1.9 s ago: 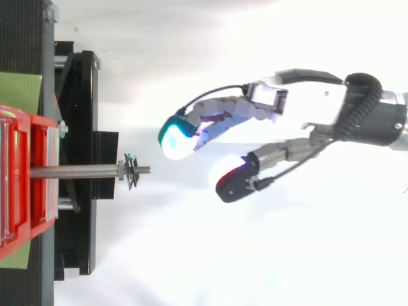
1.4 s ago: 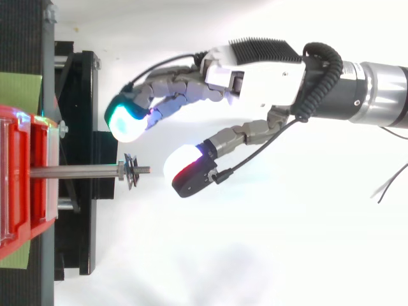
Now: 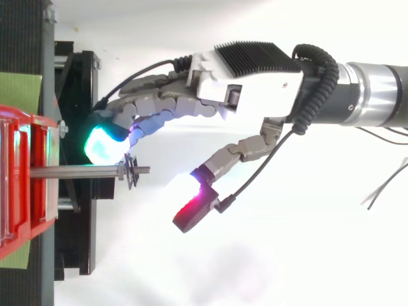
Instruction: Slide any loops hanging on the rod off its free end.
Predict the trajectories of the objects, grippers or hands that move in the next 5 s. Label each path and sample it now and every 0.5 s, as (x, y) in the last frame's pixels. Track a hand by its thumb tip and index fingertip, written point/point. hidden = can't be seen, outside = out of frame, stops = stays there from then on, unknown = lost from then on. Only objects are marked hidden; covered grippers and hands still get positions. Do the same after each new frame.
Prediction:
black rectangular loop: (135, 171) (136, 170) (136, 170) (140, 168) (148, 165) (167, 167) (199, 170) (215, 146) (219, 141) (221, 136) (220, 129)
black rectangular loop: (131, 171) (132, 171) (132, 171) (134, 171) (138, 172) (154, 176) (187, 179) (204, 154) (211, 148) (213, 142) (213, 136)
black rectangular loop: (128, 172) (128, 172) (129, 173) (130, 173) (134, 175) (151, 180) (183, 184) (199, 159) (206, 157) (211, 156) (211, 152)
robot hand with glowing fingertips: (168, 215)/(99, 161) (161, 214)/(101, 166) (155, 212)/(103, 172) (152, 209)/(111, 178) (156, 205)/(128, 185) (172, 206)/(152, 192) (204, 210)/(183, 192) (220, 186)/(202, 166) (226, 177)/(211, 160) (227, 173)/(214, 155) (224, 165)/(215, 152)

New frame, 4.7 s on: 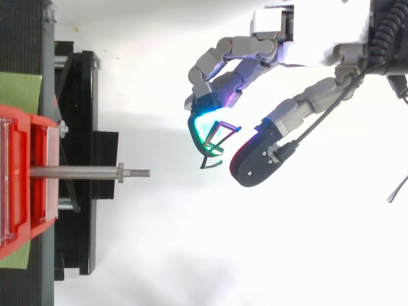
black rectangular loop: (222, 135) (219, 126) (217, 119) (226, 125) (225, 124) (216, 120) (220, 127) (219, 129) (222, 135) (233, 144) (234, 144)
black rectangular loop: (214, 140) (212, 134) (211, 129) (216, 134) (217, 134) (215, 132) (214, 134) (213, 134) (214, 134) (216, 136) (219, 140)
black rectangular loop: (212, 155) (210, 150) (208, 147) (210, 139) (210, 137) (210, 136) (211, 137) (211, 137) (211, 138) (213, 138) (215, 141)
robot hand with glowing fingertips: (226, 171)/(215, 152) (222, 162)/(216, 151) (221, 156)/(216, 150) (232, 170)/(219, 149) (236, 167)/(220, 149) (220, 141)/(221, 147) (226, 153)/(221, 147) (227, 153)/(221, 147) (222, 142)/(221, 148) (220, 141)/(222, 148) (225, 151)/(223, 149)

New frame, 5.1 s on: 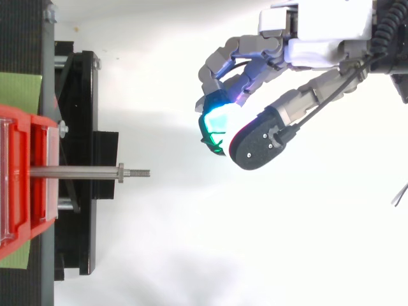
black rectangular loop: (233, 144) (225, 156) (216, 168) (210, 175) stops
black rectangular loop: (219, 142) (221, 143) (223, 144) (224, 147) (221, 153) (217, 157) stops
black rectangular loop: (215, 142) (218, 143) (220, 145) (221, 146) (221, 145) (222, 145) (223, 146) (224, 145) (223, 144) stops
robot hand with glowing fingertips: (227, 154)/(224, 149) (223, 147)/(224, 149) (219, 140)/(224, 148) (220, 142)/(224, 148) (228, 153)/(225, 147) (225, 150)/(225, 147) (218, 140)/(224, 148) (220, 140)/(225, 146) (222, 142)/(225, 145) (224, 145)/(225, 144) (225, 146)/(224, 144)

